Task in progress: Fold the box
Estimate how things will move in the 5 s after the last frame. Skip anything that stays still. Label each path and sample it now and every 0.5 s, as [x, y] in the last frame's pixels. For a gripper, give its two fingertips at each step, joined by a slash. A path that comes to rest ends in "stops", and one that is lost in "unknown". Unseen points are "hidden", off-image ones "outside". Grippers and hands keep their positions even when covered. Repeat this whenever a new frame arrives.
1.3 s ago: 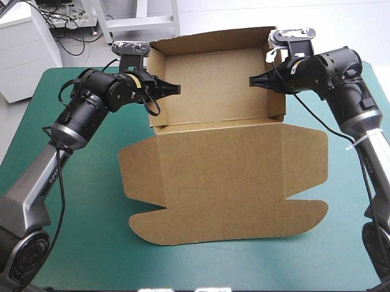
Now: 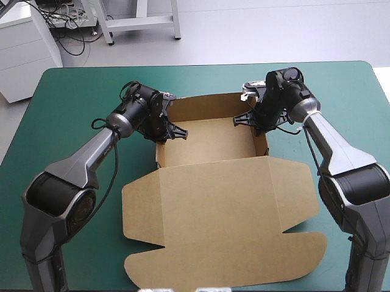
brown cardboard box: [221, 195] [222, 196] [222, 196] [222, 196] [222, 196] [230, 192] [249, 183] [267, 173] [297, 171] [328, 171] [356, 170]
left gripper: [158, 142]/[163, 142] [151, 140]/[168, 145] [152, 113]/[167, 117] [131, 106]/[142, 112] [108, 135]/[118, 143] [94, 175]/[104, 184] [87, 180]/[96, 189] [80, 185]/[88, 194] [79, 184]/[87, 193] [79, 183]/[87, 191] [80, 181]/[88, 189]
right gripper: [257, 135]/[261, 134] [241, 135]/[269, 132] [243, 126]/[272, 121] [245, 122]/[273, 115] [244, 125]/[273, 119] [250, 127]/[276, 122] [270, 117]/[286, 113] [289, 106]/[296, 105] outside outside outside

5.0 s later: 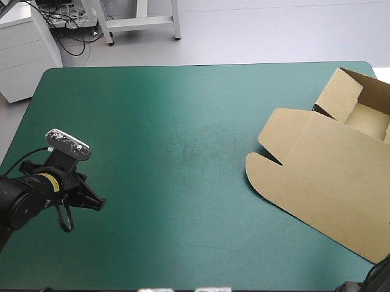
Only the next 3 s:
left gripper: [79, 181]/[87, 189] [85, 182]/[93, 191] [92, 184]/[100, 193] [96, 191]/[104, 199] [91, 212]/[100, 220] [89, 225]/[97, 234] [89, 228]/[97, 236]
right gripper: outside outside outside [348, 144]/[377, 154] [344, 211]/[373, 226] [337, 247]/[365, 260] [335, 254]/[363, 268]

